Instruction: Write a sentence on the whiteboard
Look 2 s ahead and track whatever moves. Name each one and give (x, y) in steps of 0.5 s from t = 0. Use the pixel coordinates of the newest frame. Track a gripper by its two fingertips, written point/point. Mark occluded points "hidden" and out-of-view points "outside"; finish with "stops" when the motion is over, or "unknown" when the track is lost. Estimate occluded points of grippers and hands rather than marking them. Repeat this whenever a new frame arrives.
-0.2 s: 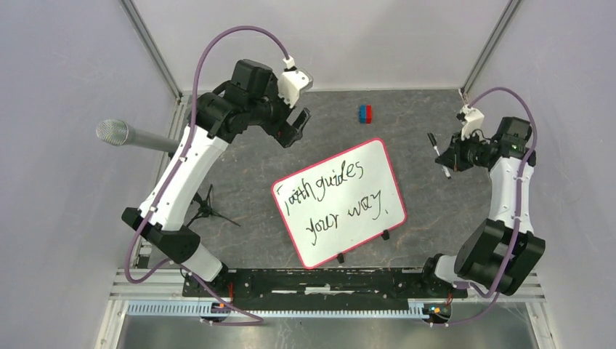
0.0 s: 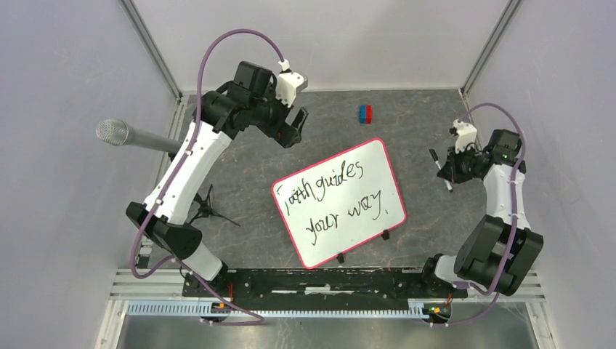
black and white marker: (441, 170) (441, 185) (442, 200) stops
robot's left gripper: (279, 121)/(300, 139) (277, 132)/(300, 145) (277, 131)/(300, 145) (267, 110)/(294, 123) (241, 102)/(272, 110)
robot's right gripper: (440, 172)/(440, 172) (447, 196)/(448, 196) (443, 203)/(455, 200) (442, 170)/(468, 161) (420, 110)/(448, 94)

